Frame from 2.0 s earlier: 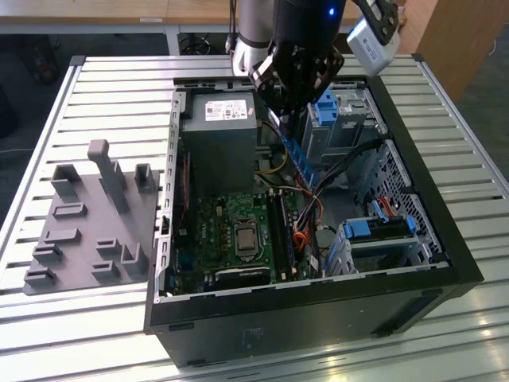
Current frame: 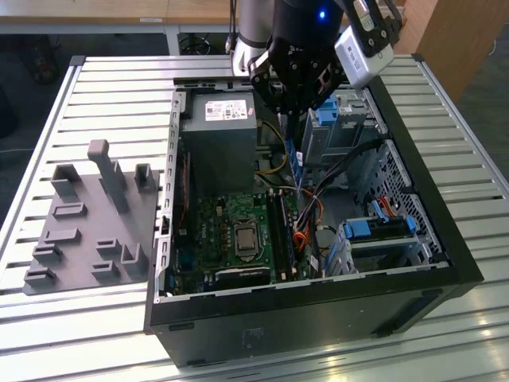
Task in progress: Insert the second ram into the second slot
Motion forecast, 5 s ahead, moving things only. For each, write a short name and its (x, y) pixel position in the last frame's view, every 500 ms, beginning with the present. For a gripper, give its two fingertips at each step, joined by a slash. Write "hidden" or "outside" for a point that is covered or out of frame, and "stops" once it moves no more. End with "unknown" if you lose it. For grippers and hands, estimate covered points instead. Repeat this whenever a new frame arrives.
blue RAM stick: (290, 154) (290, 154) (290, 155) (290, 157) (290, 159) (289, 160) stops
black robot gripper: (288, 142)/(293, 141) (288, 142)/(293, 141) (288, 143)/(293, 142) (288, 145)/(293, 144) (287, 147)/(292, 146) (287, 148)/(292, 147) stops

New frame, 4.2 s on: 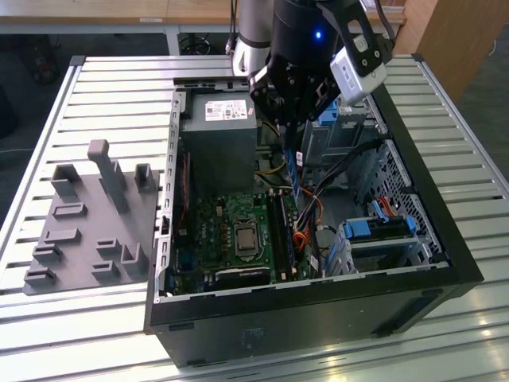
blue RAM stick: (289, 162) (289, 163) (289, 164) (289, 165) (289, 166) (289, 167) (289, 168) (289, 169) (288, 171) stops
black robot gripper: (287, 150)/(292, 150) (287, 151)/(292, 151) (287, 152)/(291, 152) (287, 153)/(291, 152) (286, 154)/(291, 153) (286, 155)/(291, 154) (286, 156)/(291, 155) (286, 157)/(291, 157) (286, 159)/(291, 158) stops

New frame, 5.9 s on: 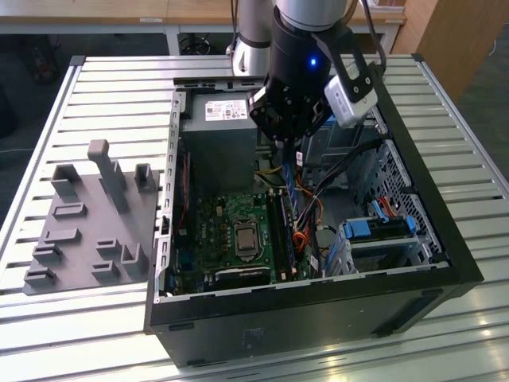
blue RAM stick: (287, 177) (287, 178) (287, 179) (287, 180) (286, 181) (286, 183) (286, 185) (285, 187) stops
black robot gripper: (285, 165)/(289, 164) (285, 166)/(289, 165) (285, 167)/(289, 166) (284, 168)/(289, 167) (284, 169)/(289, 168) (283, 171)/(288, 170) (283, 173)/(288, 172) (282, 175)/(287, 175) stops

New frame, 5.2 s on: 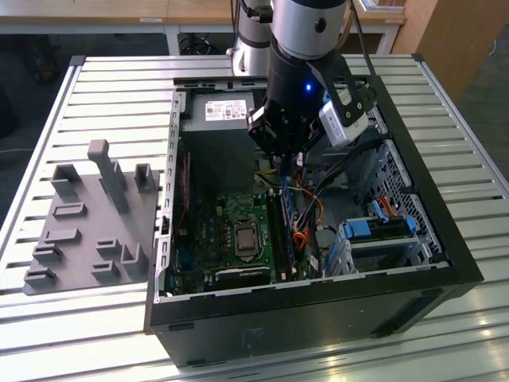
blue RAM stick: (285, 189) (284, 193) (283, 196) (282, 200) (281, 203) (281, 207) (280, 210) (280, 213) (281, 214) (280, 217) (280, 220)
black robot gripper: (282, 178)/(286, 177) (281, 182)/(285, 181) (280, 186)/(285, 185) (279, 190)/(284, 189) (278, 193)/(283, 192) (278, 196)/(282, 196) (277, 200)/(282, 199) (277, 202)/(282, 201) (277, 204)/(282, 203) (277, 206)/(282, 206) (277, 209)/(282, 208)

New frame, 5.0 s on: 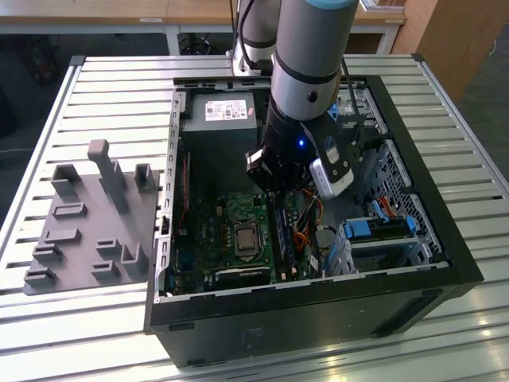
blue RAM stick: (280, 220) (280, 220) (280, 220) (280, 221) (280, 224) (280, 226) (279, 228) stops
black robot gripper: (277, 209)/(282, 208) (277, 210)/(282, 209) (277, 210)/(282, 209) (277, 211)/(282, 211) (277, 214)/(282, 213) (277, 216)/(281, 215) (276, 218)/(281, 218) stops

